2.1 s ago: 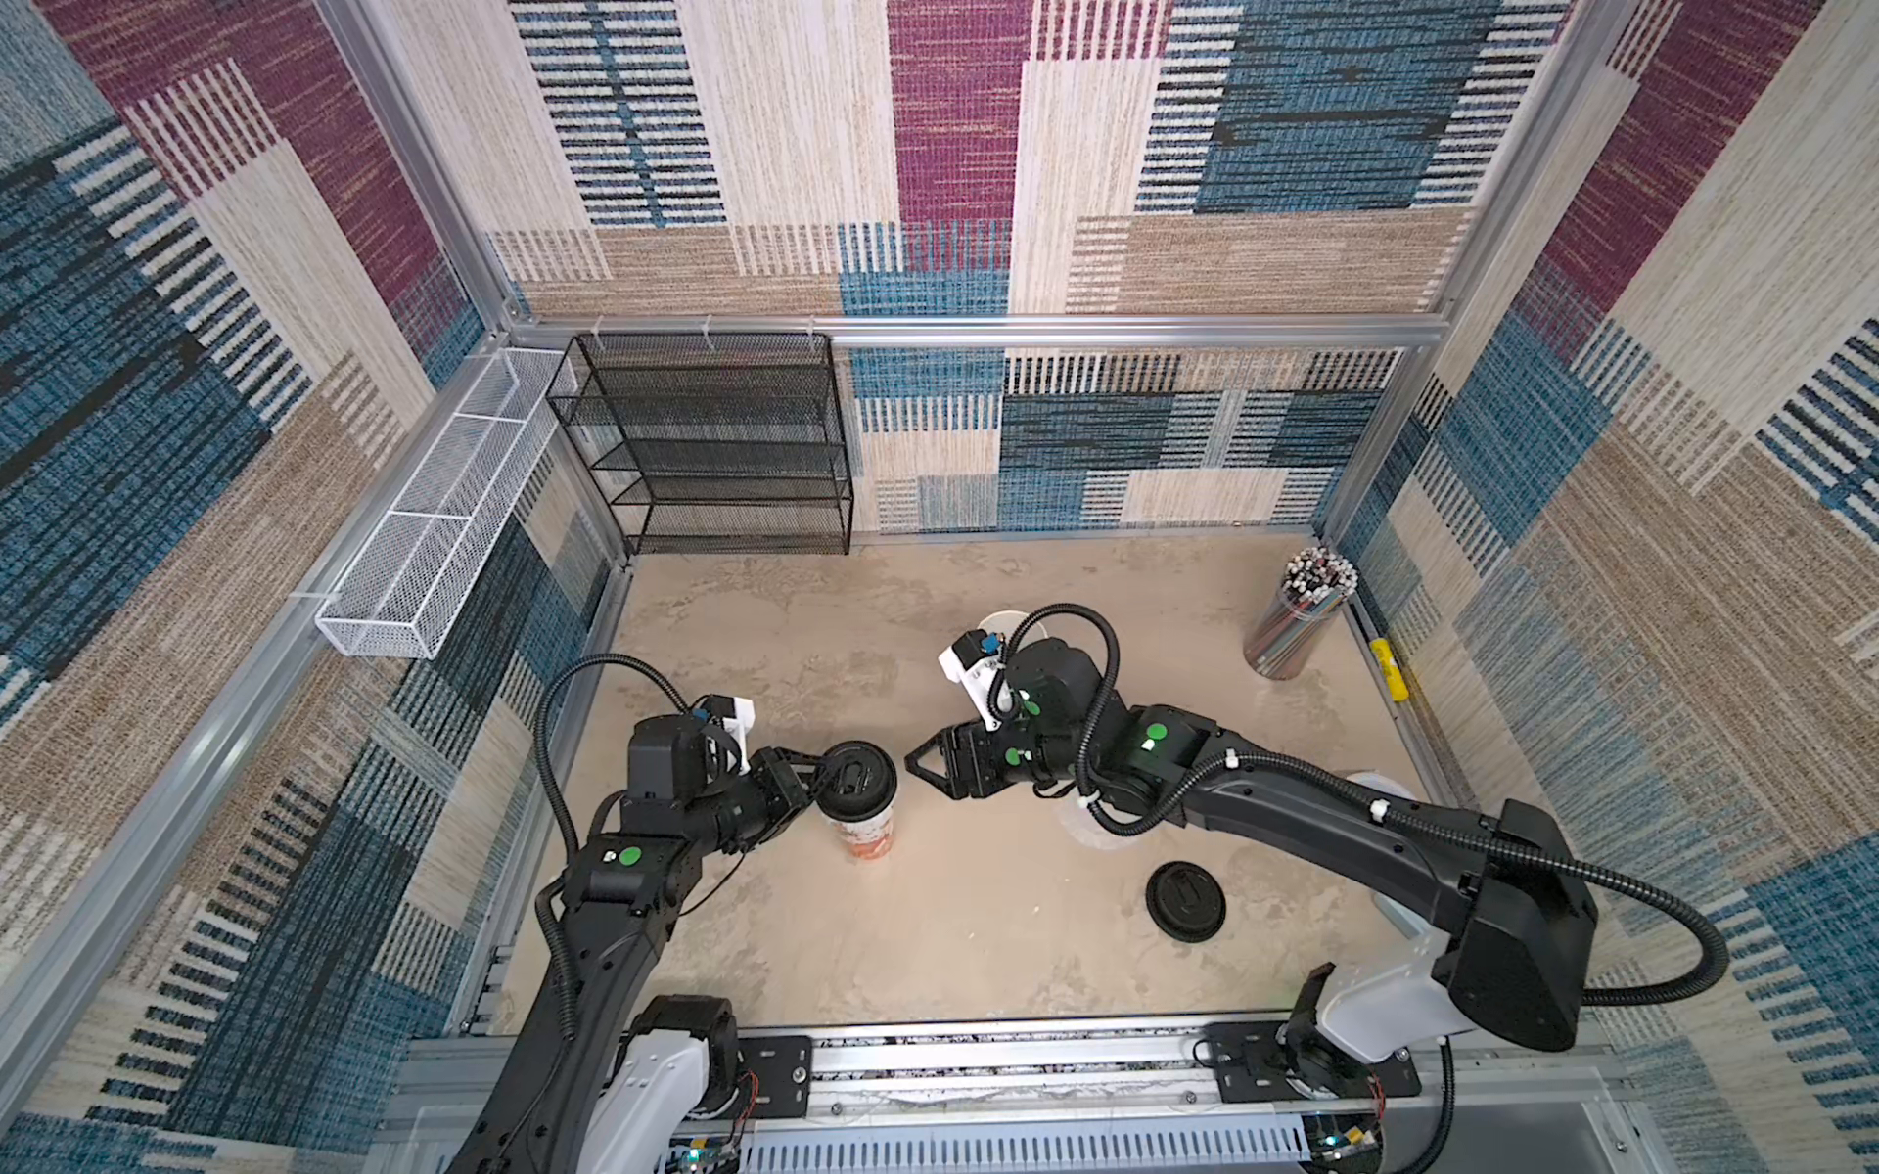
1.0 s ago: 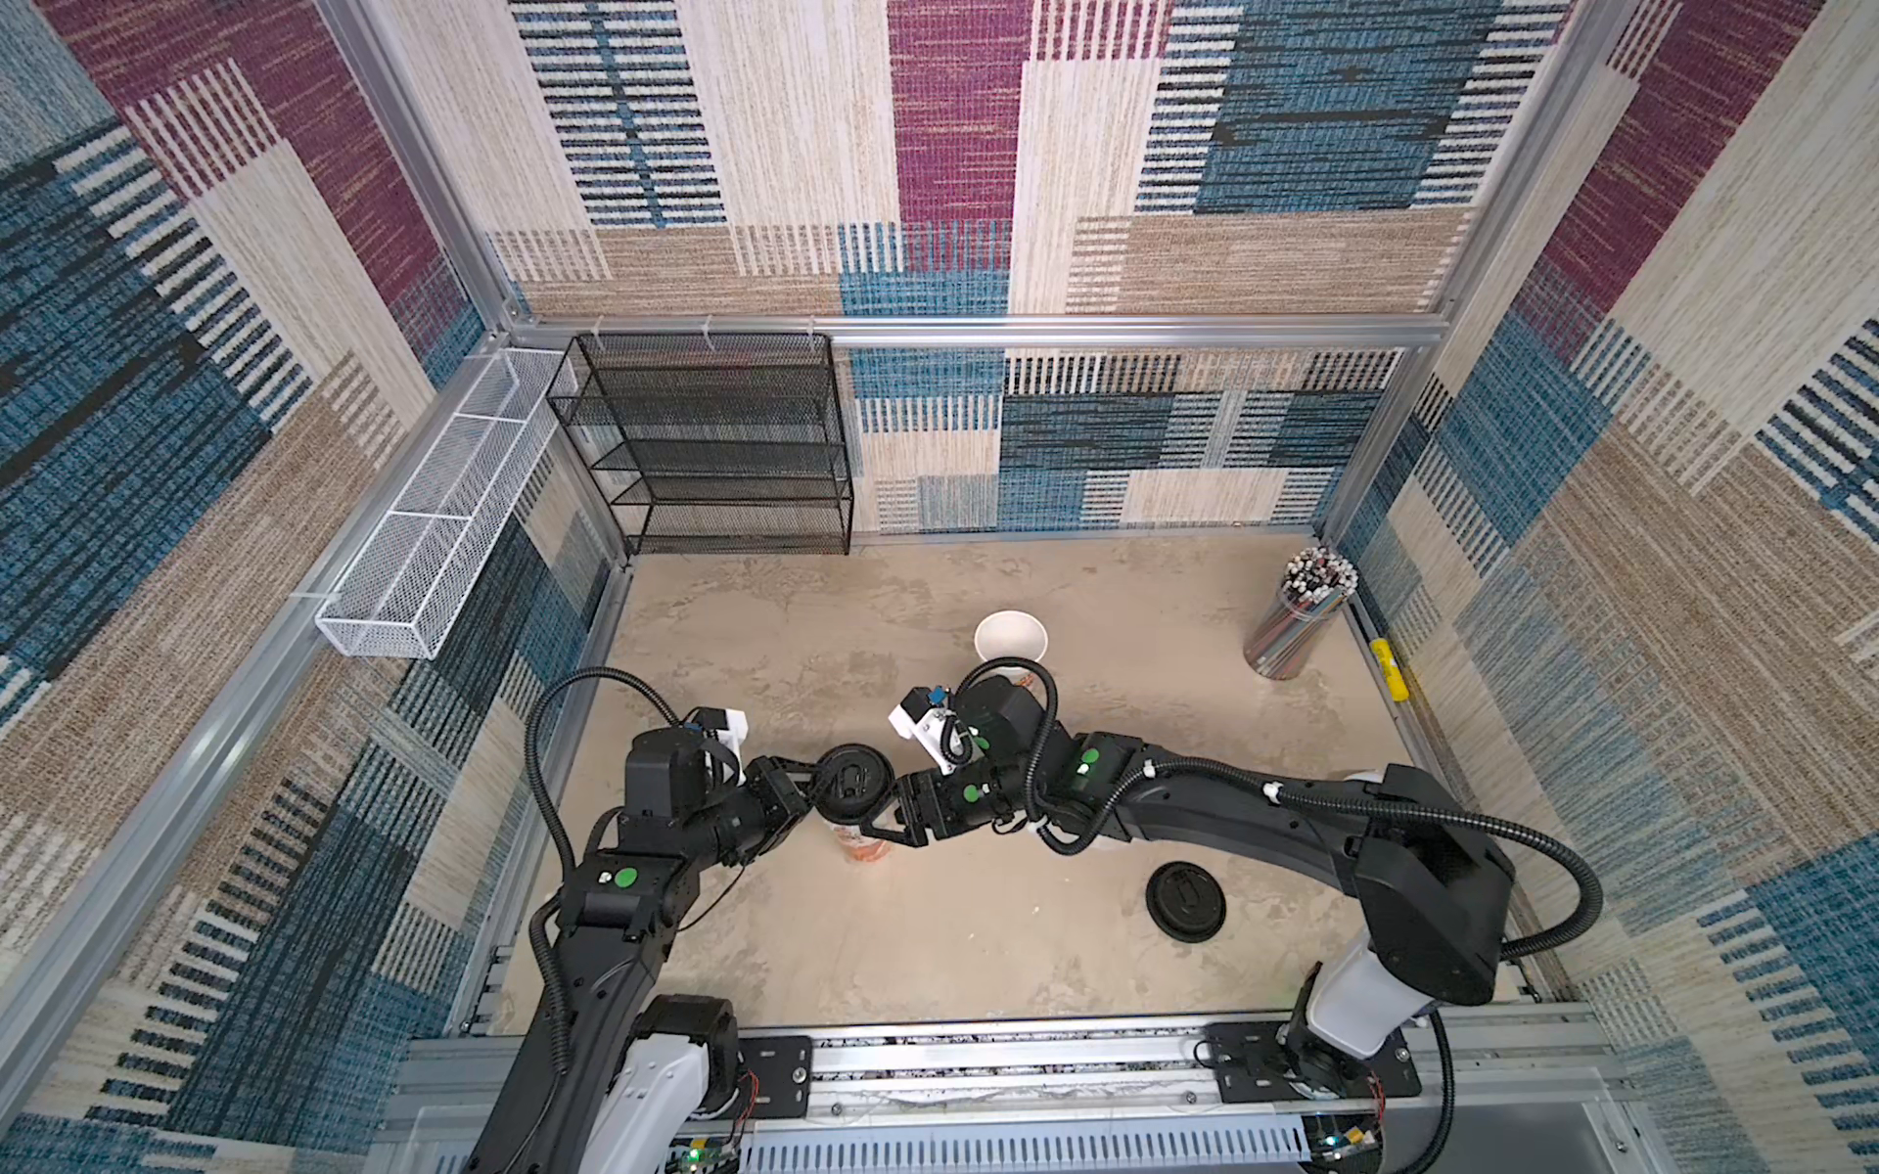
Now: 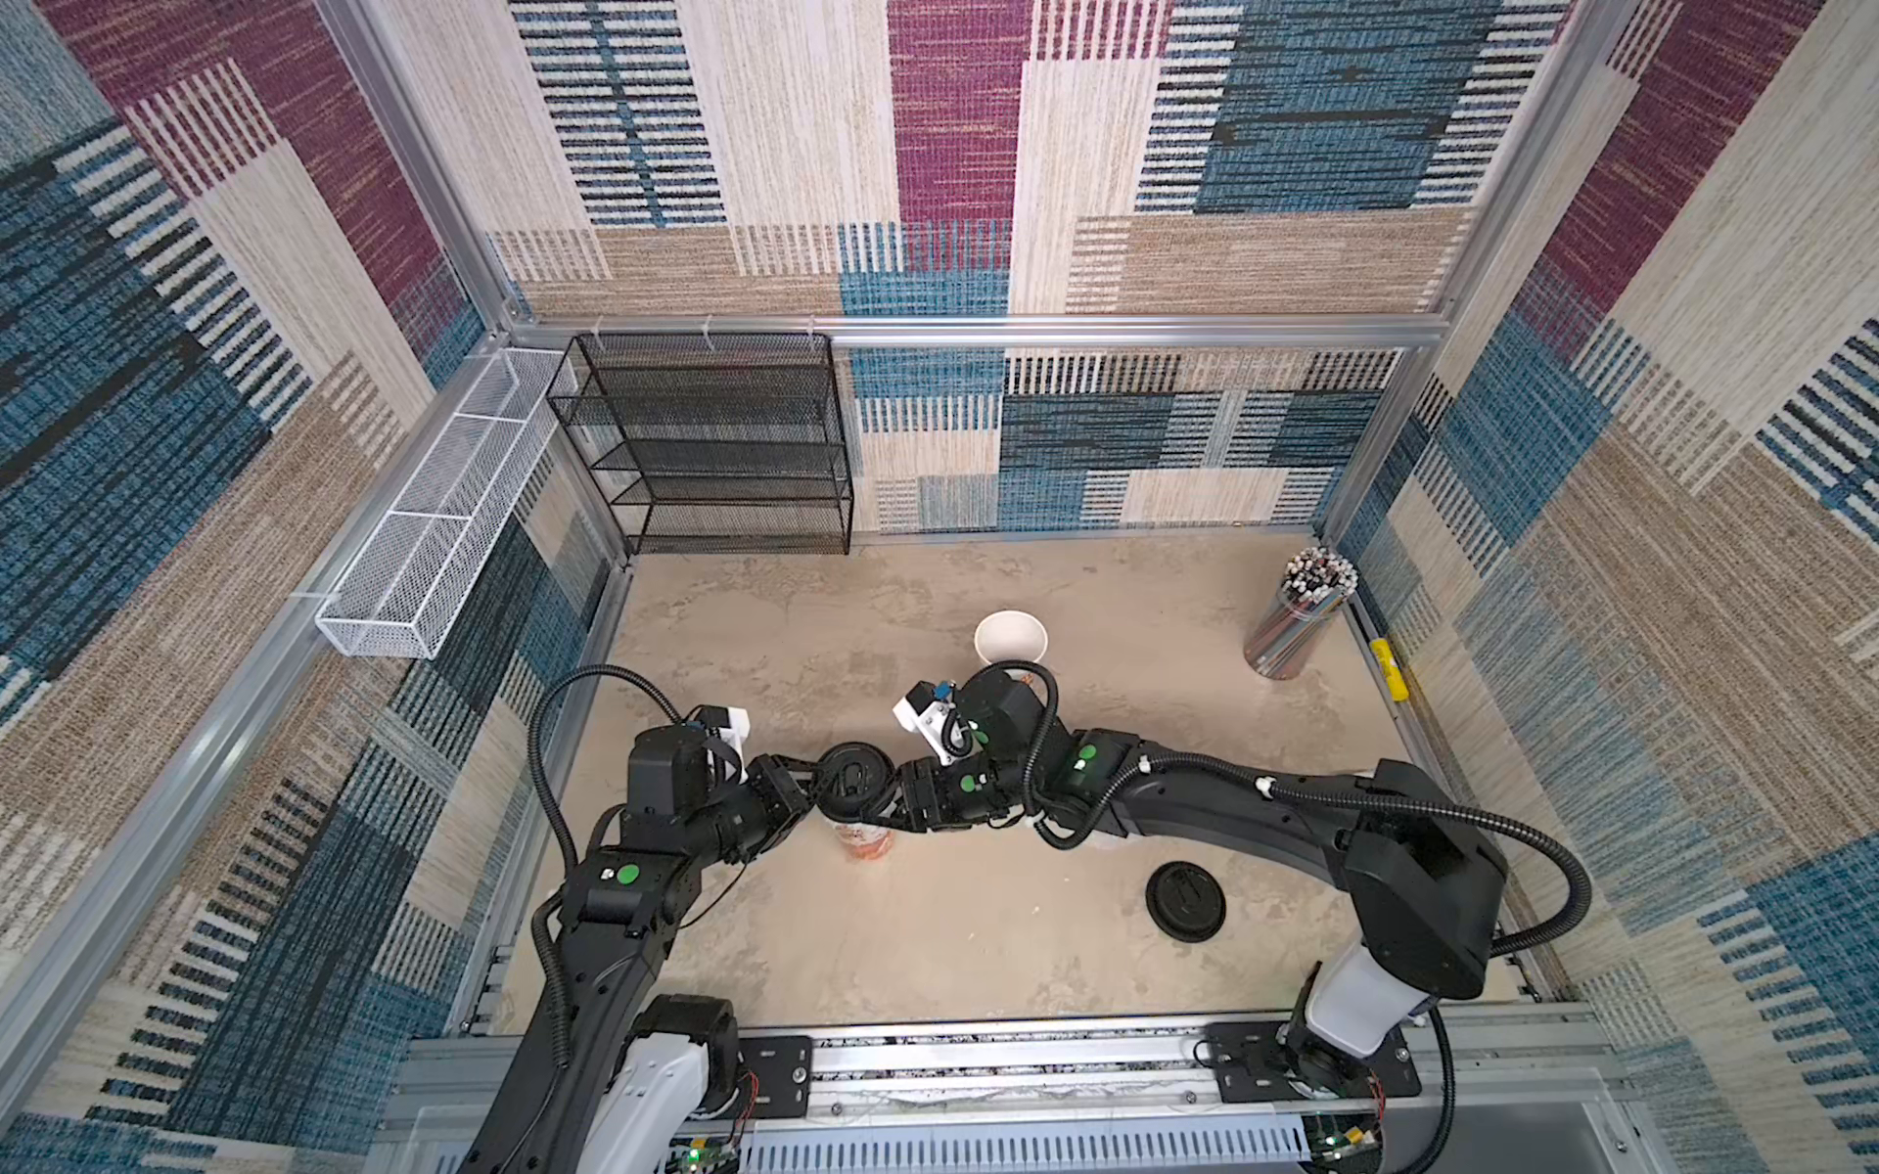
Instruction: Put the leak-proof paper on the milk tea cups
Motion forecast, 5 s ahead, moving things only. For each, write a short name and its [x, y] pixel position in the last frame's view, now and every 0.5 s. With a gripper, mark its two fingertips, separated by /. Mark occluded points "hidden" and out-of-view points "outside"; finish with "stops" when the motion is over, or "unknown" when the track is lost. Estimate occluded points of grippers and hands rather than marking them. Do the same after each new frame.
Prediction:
robot's left gripper: [821, 796]/[834, 781] [820, 790]/[834, 776] [818, 794]/[834, 776] [811, 815]/[835, 789] [804, 807]/[831, 777] [790, 793]/[825, 760] [805, 696]/[849, 676] [995, 756]/[1047, 766] [1081, 780]/[1127, 799] [1076, 768]/[1117, 784] [1071, 790]/[1107, 804]
robot's right gripper: [866, 814]/[893, 814] [864, 818]/[890, 819] [872, 777]/[909, 771] [900, 768]/[936, 763] [903, 767]/[941, 761] [903, 765]/[940, 758] [1014, 706]/[1053, 708] [1143, 770]/[1183, 788] [1148, 799]/[1183, 819] [1148, 806]/[1182, 826] [1136, 811]/[1167, 831]

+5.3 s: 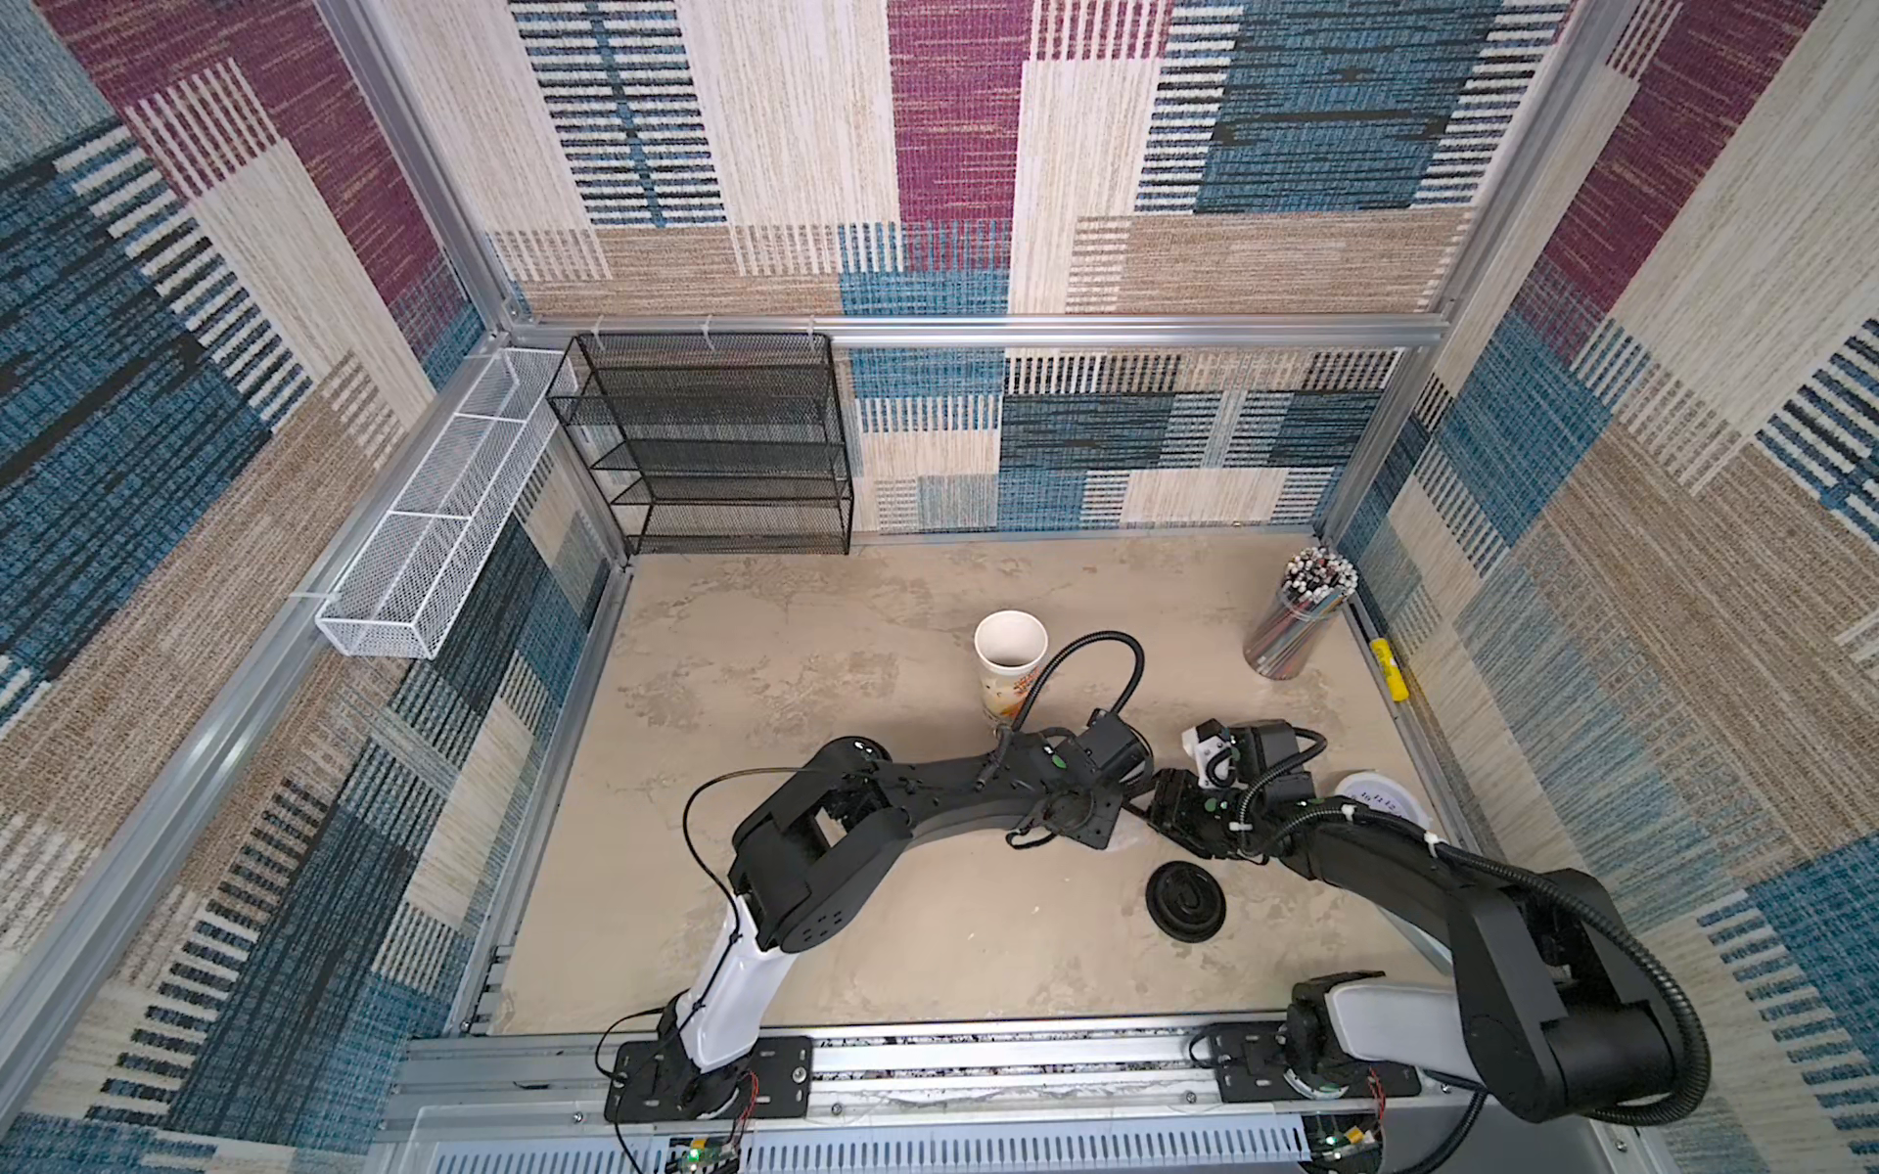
round translucent leak-proof paper: [1107, 807] [1107, 807] [1107, 807] [1107, 807] [1109, 805] [1130, 763] [1119, 684] [1046, 625] [1017, 621] stops
robot's left gripper: [1072, 807]/[1103, 820] [1073, 810]/[1103, 822] [1070, 809]/[1100, 821] [1071, 809]/[1100, 821] [1070, 807]/[1101, 819] [1061, 782]/[1111, 800] [916, 637]/[975, 634] [912, 643]/[958, 619] [941, 645]/[977, 618] stops
robot's right gripper: [1122, 804]/[1150, 823] [1115, 792]/[1143, 815] [1117, 777]/[1140, 793] [1127, 790]/[1140, 798] [1137, 794]/[1137, 794] [1160, 776]/[1161, 777] [1170, 670]/[1170, 670] [1070, 608]/[1071, 609] [1048, 609]/[1048, 609] [1047, 619]/[1054, 622] [1050, 628]/[1055, 630]

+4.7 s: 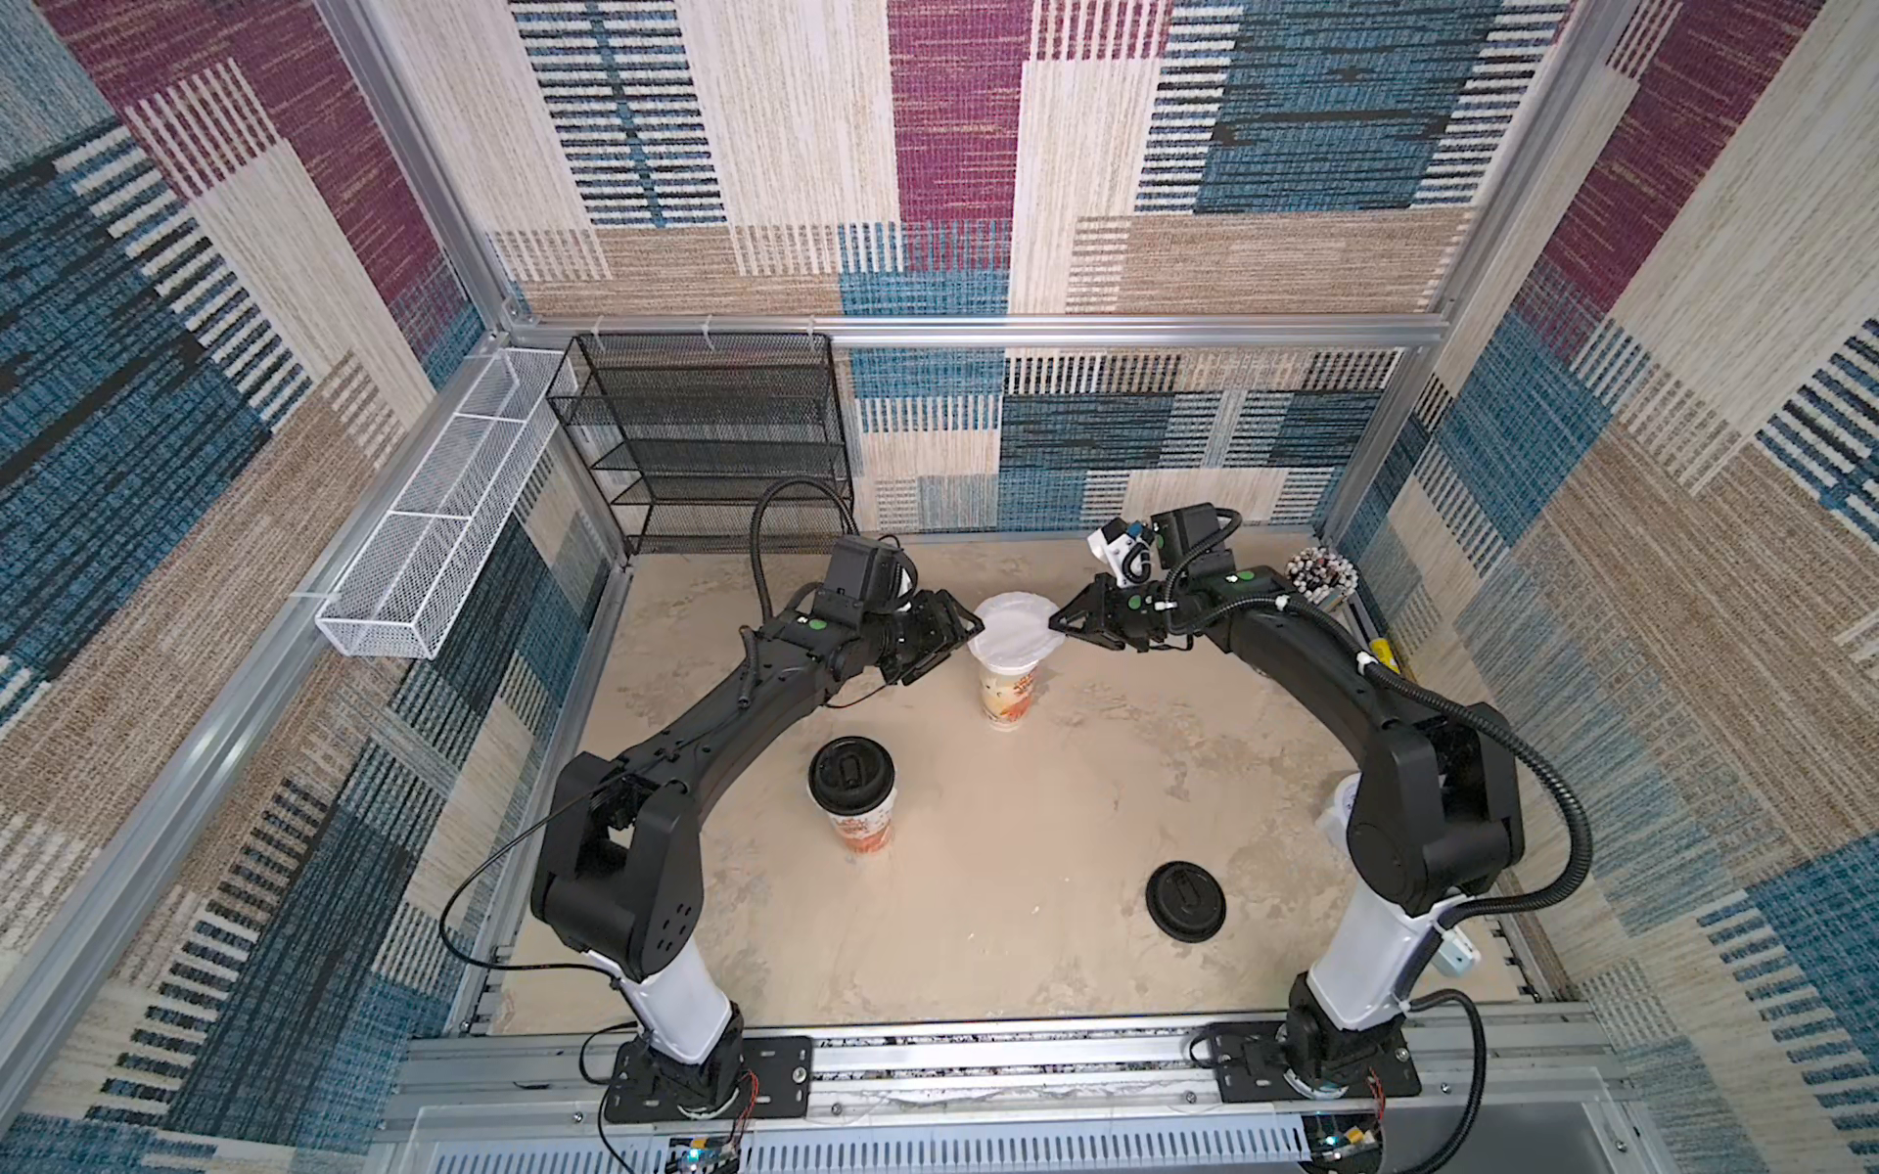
robot's right gripper: [1050, 622]/[1056, 625] [1048, 630]/[1054, 633] [1046, 627]/[1062, 634] [1057, 617]/[1086, 627] [1140, 784]/[1202, 794] [1161, 883]/[1227, 909] [1159, 889]/[1213, 910] stops

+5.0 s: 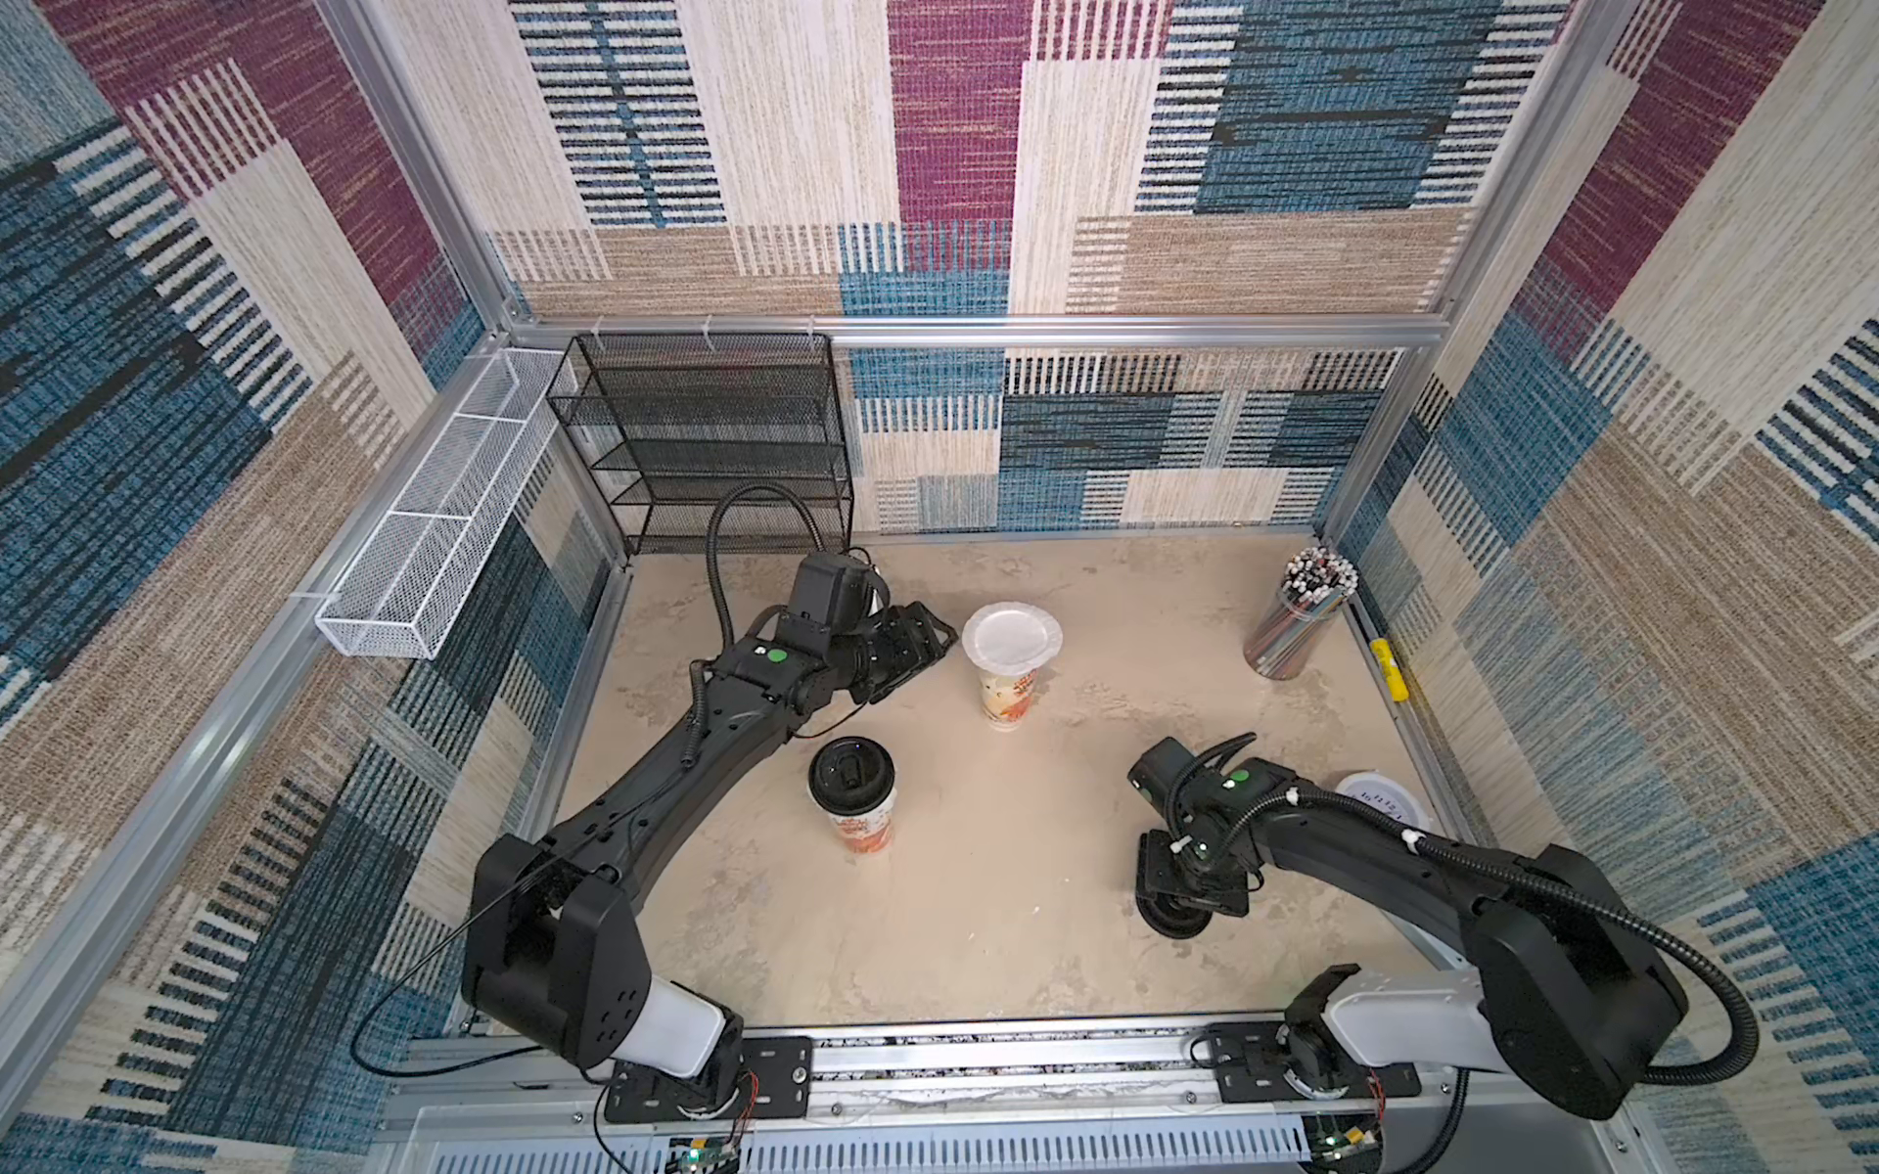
black plastic cup lid: [1174, 898] [1154, 775] [1079, 629] [1026, 614] [1018, 629] [1014, 633] stops
robot's left gripper: [915, 661]/[955, 633] [916, 656]/[956, 629] [923, 652]/[962, 625] [929, 647]/[968, 621] [932, 649]/[970, 622] [931, 649]/[970, 623] [932, 655]/[969, 629] [931, 651]/[965, 627] [934, 648]/[967, 623] [943, 646]/[975, 621] [957, 644]/[988, 619]
robot's right gripper: [1146, 892]/[1203, 903] [1129, 766]/[1188, 774] [1051, 611]/[1107, 605] [1002, 612]/[1053, 603] [995, 631]/[1046, 621] [988, 635]/[1041, 624] [981, 638]/[1036, 627] [982, 644]/[1037, 631] stops

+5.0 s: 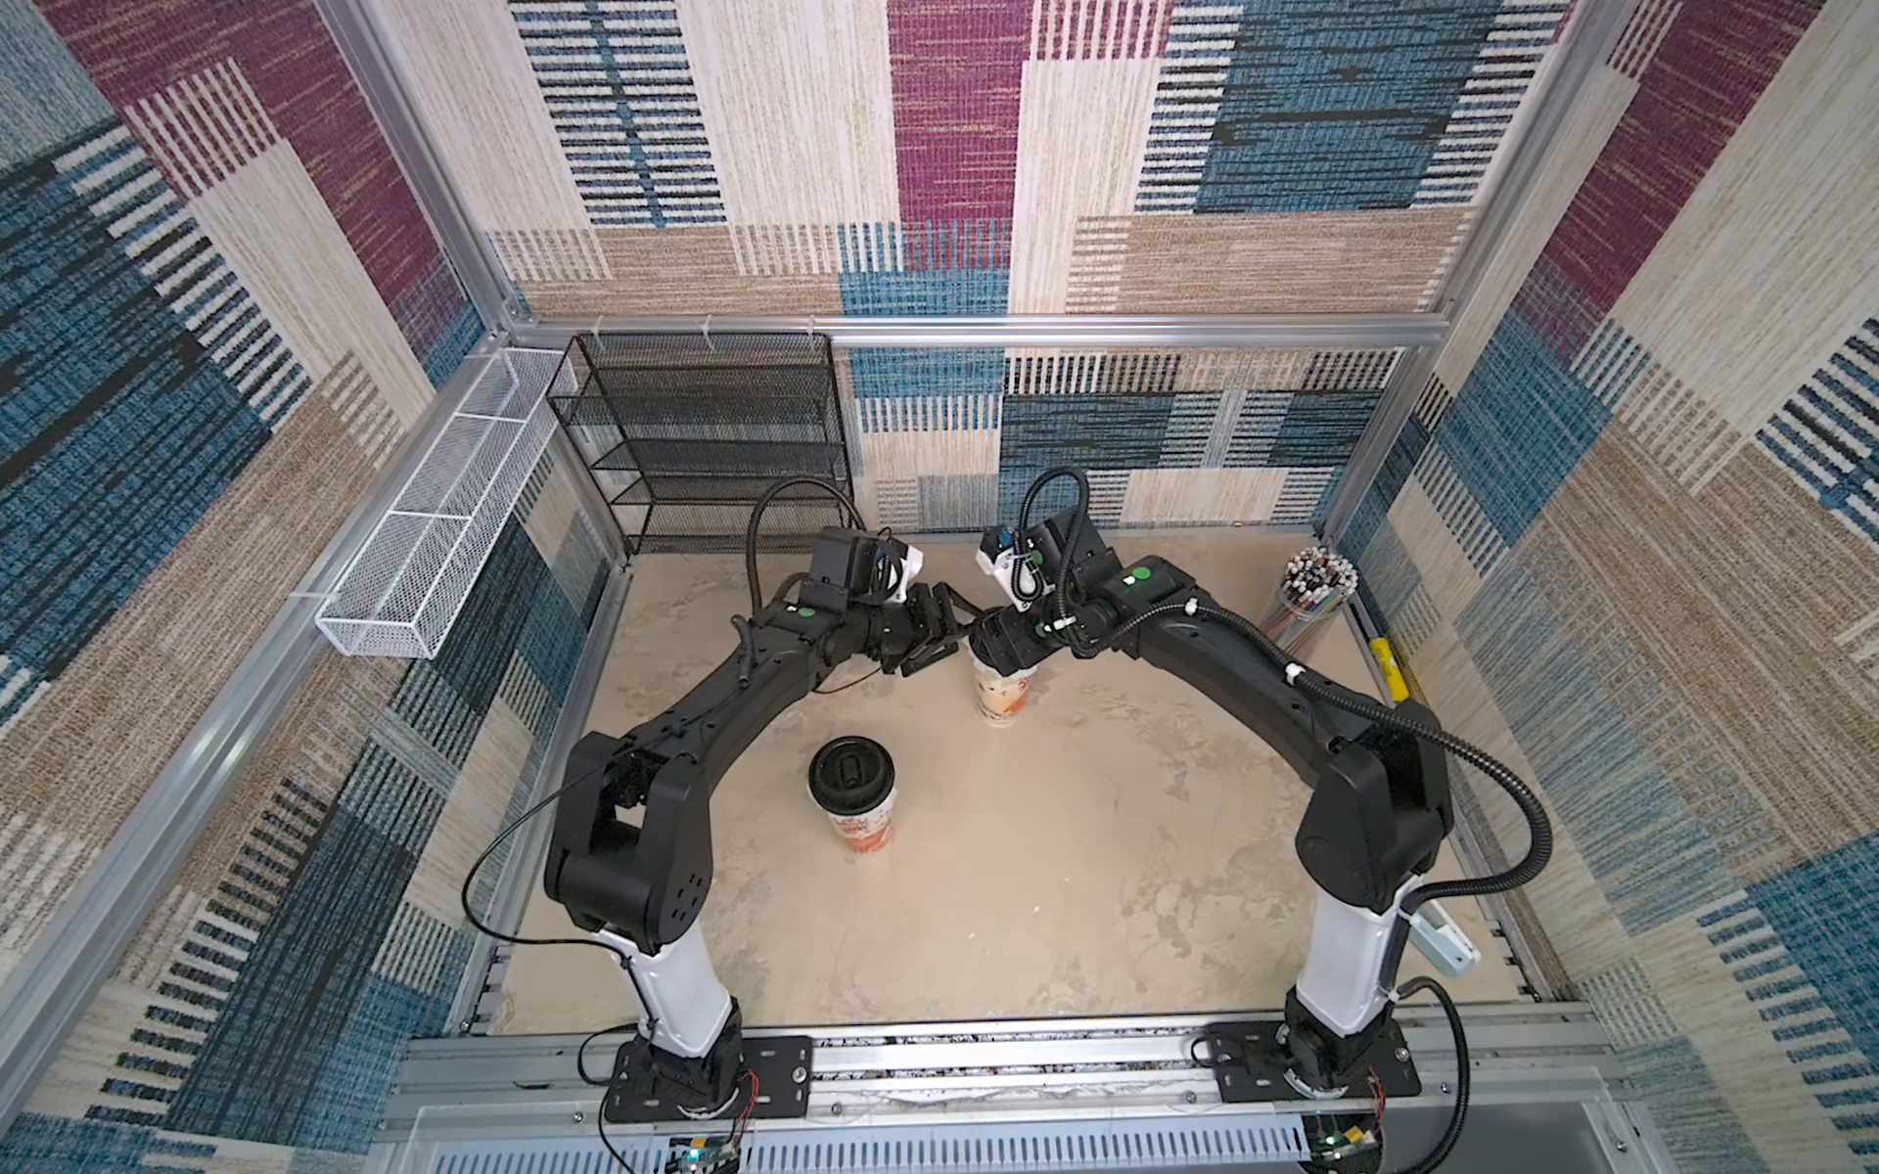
robot's right gripper: [980, 658]/[1026, 630] [981, 658]/[1026, 629] [986, 649]/[1036, 621] [1014, 568]/[1058, 560] [1038, 662]/[1061, 672] [1029, 658]/[1050, 667] [1025, 662]/[1044, 671] [1024, 671]/[1041, 679] [1046, 616]/[1065, 623] [1047, 611]/[1061, 622] [1039, 624]/[1052, 635]

